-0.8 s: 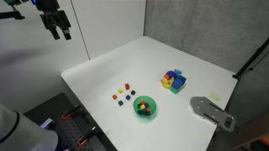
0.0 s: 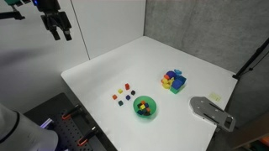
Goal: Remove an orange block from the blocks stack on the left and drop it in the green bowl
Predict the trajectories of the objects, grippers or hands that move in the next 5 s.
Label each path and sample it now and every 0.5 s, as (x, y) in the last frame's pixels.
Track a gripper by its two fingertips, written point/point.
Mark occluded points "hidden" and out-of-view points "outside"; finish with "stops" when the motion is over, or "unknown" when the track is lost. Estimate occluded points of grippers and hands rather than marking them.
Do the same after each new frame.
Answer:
gripper: (69, 41)/(59, 41) (79, 40)/(69, 39) (92, 41)/(83, 38) (104, 47)/(97, 42) (114, 53)/(108, 48) (122, 65)/(116, 60) (123, 76)/(118, 71) (124, 76)/(118, 71) (128, 80)/(123, 74) (130, 86)/(125, 80) (129, 88)/(125, 82)

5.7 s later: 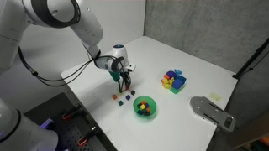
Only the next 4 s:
orange block: (127, 85) (131, 84) (138, 85) (145, 95) (148, 106) (149, 107) stops
gripper: (128, 87)/(127, 85) (132, 86)/(131, 84) (138, 86)/(137, 83) (147, 96)/(146, 93) (150, 104)/(148, 99) (146, 94)/(141, 87) (137, 82)/(130, 74) (128, 73)/(120, 65) (123, 58)/(114, 51)

